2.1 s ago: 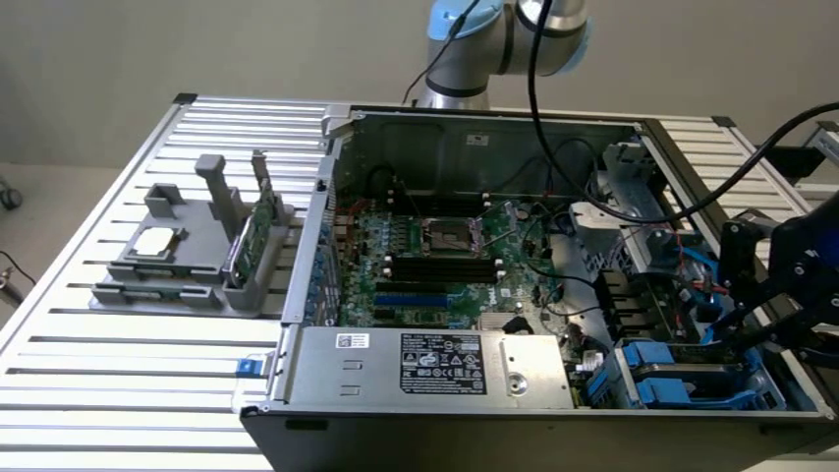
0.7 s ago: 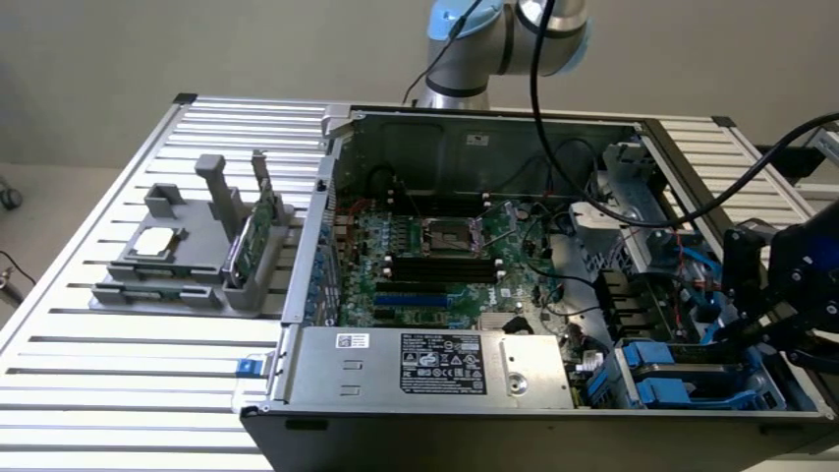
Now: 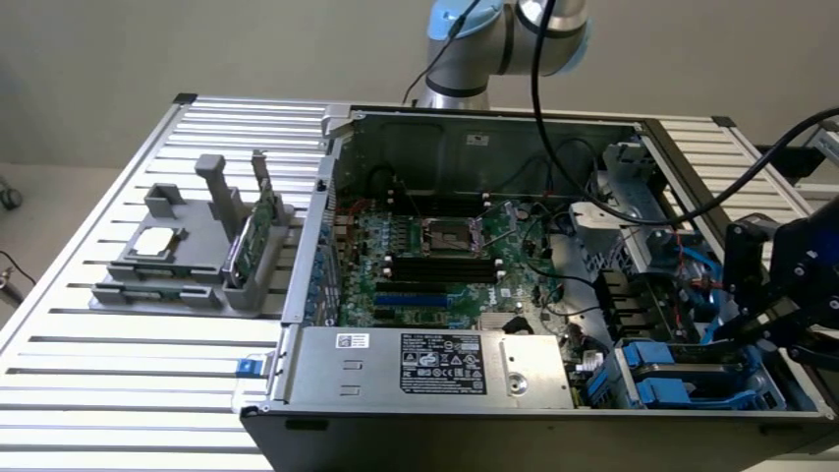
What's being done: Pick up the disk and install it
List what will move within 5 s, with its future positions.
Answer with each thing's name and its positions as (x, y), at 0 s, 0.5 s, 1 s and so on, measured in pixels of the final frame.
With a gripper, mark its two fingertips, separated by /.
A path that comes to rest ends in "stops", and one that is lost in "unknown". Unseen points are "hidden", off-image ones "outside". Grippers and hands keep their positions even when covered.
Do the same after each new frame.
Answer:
black robot gripper: (713, 334)/(720, 350) (709, 331)/(716, 348) (705, 328)/(713, 345) (700, 326)/(710, 343) (696, 324)/(707, 341) (692, 323)/(704, 340) (693, 325)/(704, 342) (697, 330)/(707, 347) stops

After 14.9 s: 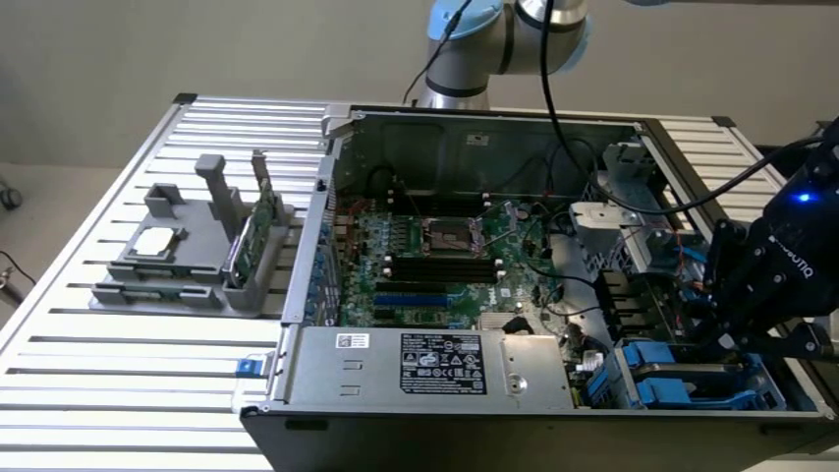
black robot gripper: (686, 330)/(696, 351) (686, 331)/(697, 352) (686, 332)/(697, 353) (690, 328)/(701, 349) (693, 324)/(705, 344) (696, 321)/(706, 340) (698, 322)/(708, 341) (699, 324)/(709, 342) (701, 326)/(711, 343) stops

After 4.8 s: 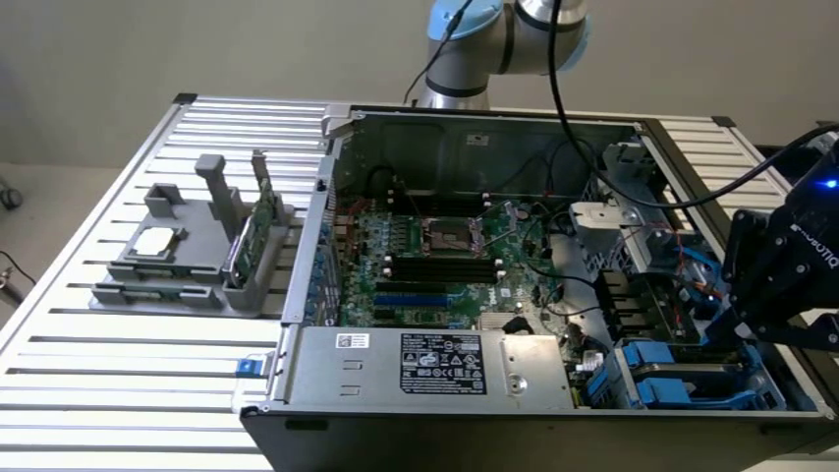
black robot gripper: (704, 329)/(713, 345) (702, 329)/(711, 346) (700, 330)/(709, 347) (698, 330)/(707, 348) (696, 330)/(705, 349) (695, 330)/(704, 349) (695, 330)/(704, 349) (695, 330)/(704, 349) (697, 324)/(708, 341) (699, 317)/(712, 333) (701, 311)/(716, 324)

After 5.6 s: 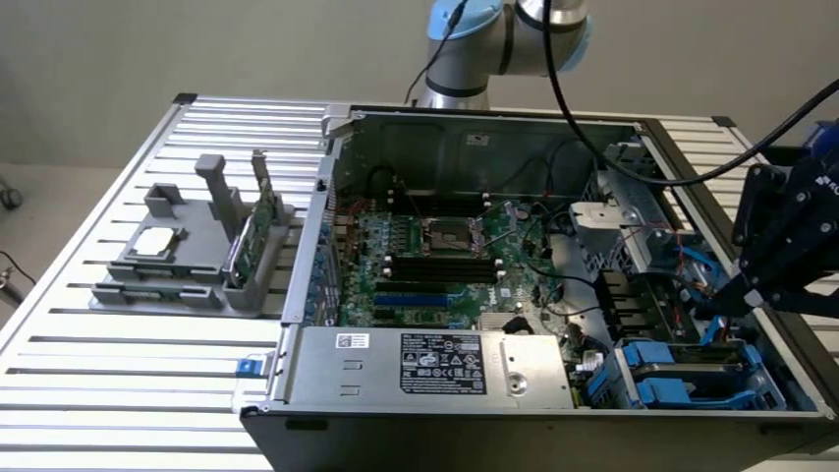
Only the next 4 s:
black robot gripper: (704, 303)/(721, 315) (698, 300)/(716, 314) (692, 297)/(712, 314) (686, 294)/(707, 314) (680, 292)/(702, 313) stops

